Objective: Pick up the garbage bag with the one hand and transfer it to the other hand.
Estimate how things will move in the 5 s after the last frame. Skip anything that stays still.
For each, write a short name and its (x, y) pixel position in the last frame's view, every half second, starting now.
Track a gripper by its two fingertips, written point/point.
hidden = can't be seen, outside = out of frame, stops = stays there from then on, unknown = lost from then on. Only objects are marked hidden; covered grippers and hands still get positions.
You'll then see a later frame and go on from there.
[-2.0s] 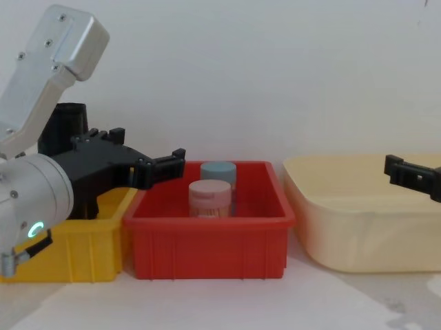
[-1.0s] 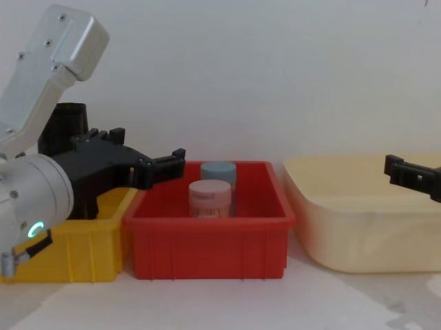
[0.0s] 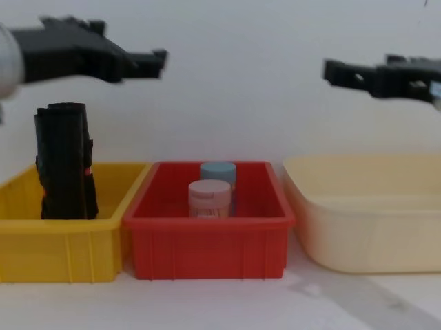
left gripper: (162, 64)/(101, 33) (118, 77)/(67, 55) (74, 91)/(34, 76) (30, 104)/(0, 98) (29, 129)/(0, 118) (56, 151)/(14, 138) (82, 151)/(34, 140) (90, 149)/(44, 141) (92, 150)/(48, 142) (91, 149)/(54, 142) (89, 148)/(68, 143)
right gripper: (328, 72)/(389, 66) (274, 95)/(333, 88) (221, 119)/(278, 110) (167, 143)/(222, 131) (179, 163)/(232, 151) (189, 173)/(240, 161) (190, 179)/(240, 167) (187, 188)/(235, 176) (185, 194)/(231, 181) (185, 194)/(221, 183) (186, 193)/(206, 186)

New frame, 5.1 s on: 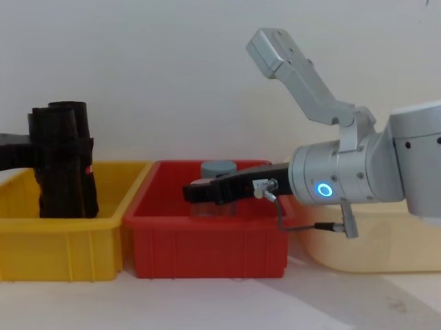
black garbage bag roll: (58, 177) (59, 161) (73, 82) (149, 55) (225, 27) (296, 13) (326, 14) (334, 14) stops
pink-lidded toothpick jar: (211, 214) (212, 197) (224, 129) (300, 106) (376, 83) (428, 107) (399, 197) (366, 201) (369, 204) stops
left gripper: (89, 148)/(71, 143) (85, 131)/(70, 127) (96, 52)/(81, 48) outside outside outside outside outside outside outside outside
right gripper: (186, 193)/(203, 186) (187, 177)/(204, 170) (201, 105)/(218, 100) (276, 82)/(293, 78) (351, 60)/(368, 55) (407, 60)/(427, 55) (410, 77)/(440, 71) (388, 63)/(432, 48) (348, 34)/(398, 16) (320, 21)/(367, 6) (309, 21)/(352, 7)

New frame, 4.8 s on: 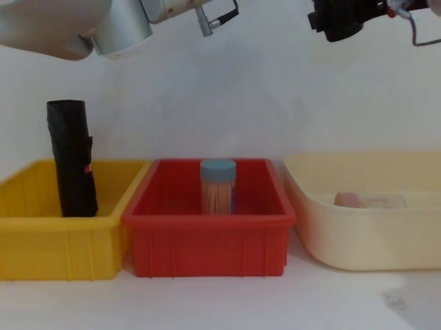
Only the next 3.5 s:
black garbage bag roll: (336, 14) (337, 14) (342, 14) (347, 14) (351, 14) hidden hidden hidden
right gripper: (311, 21)/(358, 7) (305, 21)/(342, 8) (312, 20)/(342, 9) (318, 19)/(341, 11) (325, 18)/(340, 12) (362, 32)/(379, 24) (400, 45)/(418, 35) (423, 54)/(440, 43)

